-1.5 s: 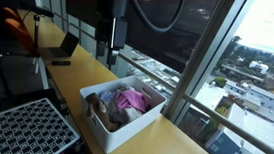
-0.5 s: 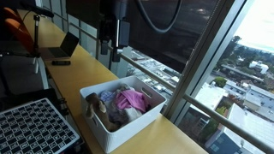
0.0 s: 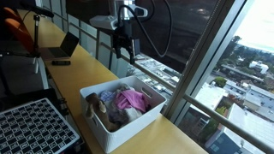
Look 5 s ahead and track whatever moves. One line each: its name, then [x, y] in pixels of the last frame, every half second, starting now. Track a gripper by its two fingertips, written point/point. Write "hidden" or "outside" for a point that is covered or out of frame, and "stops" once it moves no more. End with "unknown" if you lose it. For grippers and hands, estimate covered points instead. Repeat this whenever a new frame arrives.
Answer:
magenta cloth: [131, 101] [134, 102] [136, 103] [138, 104] [138, 101] [138, 83] [132, 48] [111, 21] [99, 13] [104, 32] [101, 48]
lavender patterned garment: [110, 98] [110, 101] [111, 104] [112, 106] [113, 103] [112, 87] [105, 57] [85, 34] [73, 25] [87, 42] [85, 53]
light grey garment: [125, 111] [126, 111] [126, 111] [127, 111] [126, 107] [125, 94] [119, 69] [100, 38] [88, 31] [99, 58] [97, 66]
gripper: [132, 64]/[120, 59] [125, 88]/[114, 81] [127, 105]/[117, 98] [130, 112]/[122, 106] [126, 100]/[124, 98] [131, 76]/[129, 75] [124, 36]/[122, 35] [101, 3]/[99, 2] outside [100, 24]/[98, 24] [97, 40]/[95, 39]

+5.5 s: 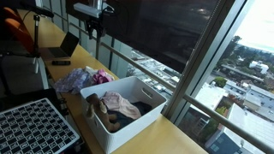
brown plush animal: [102, 113] [102, 113] [102, 113] [102, 113] [102, 113] [102, 114] [100, 117] [99, 117] [107, 105] [107, 65] [98, 48]
dark blue trousers: [128, 114] [128, 114] [128, 114] [128, 114] [128, 114] [128, 114] [124, 117] [121, 118] stops
gripper: [99, 42]/[91, 40] [119, 50]/[107, 45] [128, 79]/[115, 73] [120, 103]/[108, 94] [112, 111]/[102, 101] [108, 115]/[99, 105] [101, 118]/[96, 112] [98, 116]/[97, 115] [107, 99]/[106, 98] [111, 56]/[110, 55] [97, 41]/[96, 40]

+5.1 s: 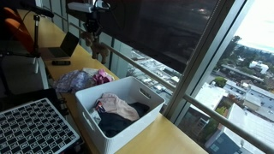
brown plush animal: [95, 47] [92, 56] [96, 68] [92, 74] stops
pale pink printed shirt: [117, 107] [117, 107] [117, 107] [117, 107] [117, 107] [117, 107] [117, 107] [117, 107] [116, 107] [112, 108] [110, 110]
dark blue trousers: [121, 118] [121, 118] [121, 118] [121, 118] [121, 118] [121, 118] [121, 118] [121, 118] [121, 119] [119, 120] [117, 123]
gripper: [95, 42]/[94, 42] [93, 53]/[92, 53] [98, 66]/[97, 66] [98, 68]/[92, 66] [120, 59]/[107, 56] [135, 78]/[122, 73] [135, 97]/[123, 89] [138, 111]/[126, 101] [128, 114]/[117, 105] [122, 117]/[112, 109] [120, 121]/[115, 117]

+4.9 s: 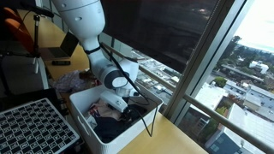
pale pink printed shirt: [110, 111] [112, 107] [119, 86] [114, 57] [95, 30] [85, 28] [91, 43] [91, 57] [94, 74] stops
dark blue trousers: [117, 123] [116, 121] [123, 100] [120, 71] [102, 46] [90, 42] [94, 57] [92, 69] [91, 83] stops
gripper: [120, 121]/[114, 117] [120, 113]/[120, 113] [130, 81]/[130, 81] [124, 42]/[124, 42] [104, 9]/[104, 9] [101, 16]/[101, 16] [103, 35]/[103, 35] [98, 44]/[95, 44] [115, 37]/[104, 36] [133, 63]/[118, 59] [120, 98]/[106, 90]

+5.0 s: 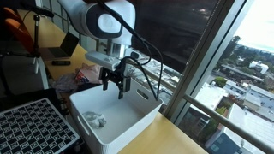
grey and white sock: [95, 120] [95, 120] [95, 120] [95, 120] [95, 120] [95, 120] [104, 107] [122, 70] [115, 70] [107, 69] [103, 69]
gripper: [120, 98]/[106, 90] [114, 107]/[101, 99] [110, 119]/[98, 109] [110, 123]/[99, 111] [106, 125]/[99, 116] [104, 122]/[102, 120] [111, 107]/[110, 107] [127, 65]/[127, 65] [109, 42]/[109, 42] [104, 53]/[104, 53] [106, 55]/[100, 53]

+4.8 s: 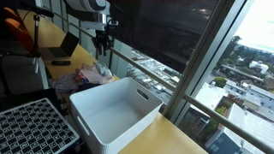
pale pink printed shirt: [94, 74] [94, 74] [94, 74] [92, 77] [90, 79] [94, 75] [109, 61] [127, 46] [162, 17] [177, 3] [158, 22]
dark blue trousers: [91, 83] [91, 83] [91, 83] [91, 84] [93, 84] [96, 81] [103, 75] [113, 69] [149, 57] [160, 51] [144, 69]
grey and white sock: [102, 69] [103, 69] [103, 69] [102, 74] [100, 78] [104, 73] [119, 56] [134, 40] hidden hidden [161, 21]
gripper: [105, 56]/[101, 55] [108, 52]/[98, 50] [107, 56]/[95, 54] [103, 70]/[91, 67] [95, 87]/[84, 82] [95, 82]/[89, 79] [103, 63]/[102, 63] [131, 41]/[129, 41] [168, 8]/[165, 9] outside [167, 6]/[164, 6]

